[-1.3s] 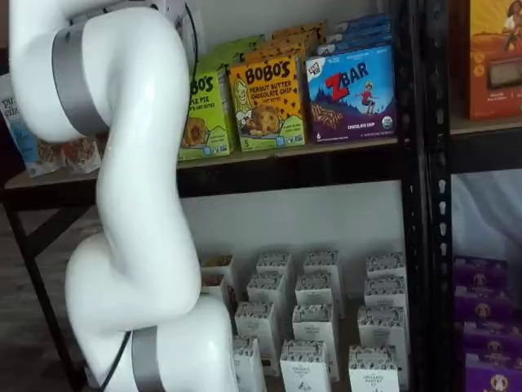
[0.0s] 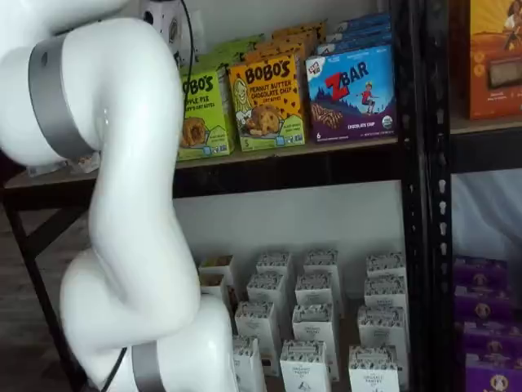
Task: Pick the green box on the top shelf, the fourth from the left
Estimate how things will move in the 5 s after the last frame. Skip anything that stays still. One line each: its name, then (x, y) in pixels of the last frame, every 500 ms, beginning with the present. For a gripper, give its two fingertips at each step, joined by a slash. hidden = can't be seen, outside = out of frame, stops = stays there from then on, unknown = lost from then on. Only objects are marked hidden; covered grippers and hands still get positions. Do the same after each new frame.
robot gripper: (148, 99)/(183, 93) (152, 96)/(183, 91) (156, 94)/(184, 89) (164, 90)/(187, 86) (173, 88)/(190, 84) (180, 87)/(191, 83) (185, 89)/(192, 85) (187, 91)/(193, 87) stops

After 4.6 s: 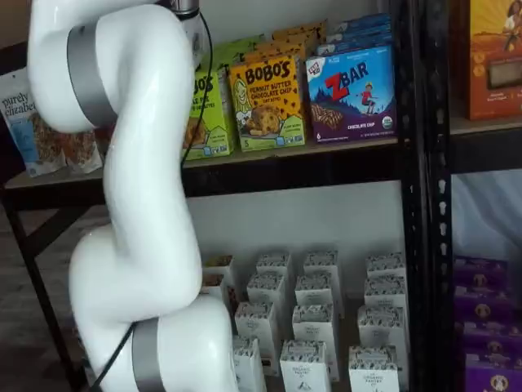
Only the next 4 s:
green Bobo's apple pie box: (200, 114) (200, 114) (200, 113) (200, 112) (200, 112) (197, 113) (192, 113) (189, 114) (188, 120)
robot gripper: (188, 94)/(193, 90) (187, 93)/(193, 90) (186, 92)/(192, 89) (186, 91)/(192, 89) (185, 91)/(191, 88) (181, 90)/(188, 87) (176, 88)/(183, 86) (171, 88)/(179, 85) (169, 93)/(176, 91)

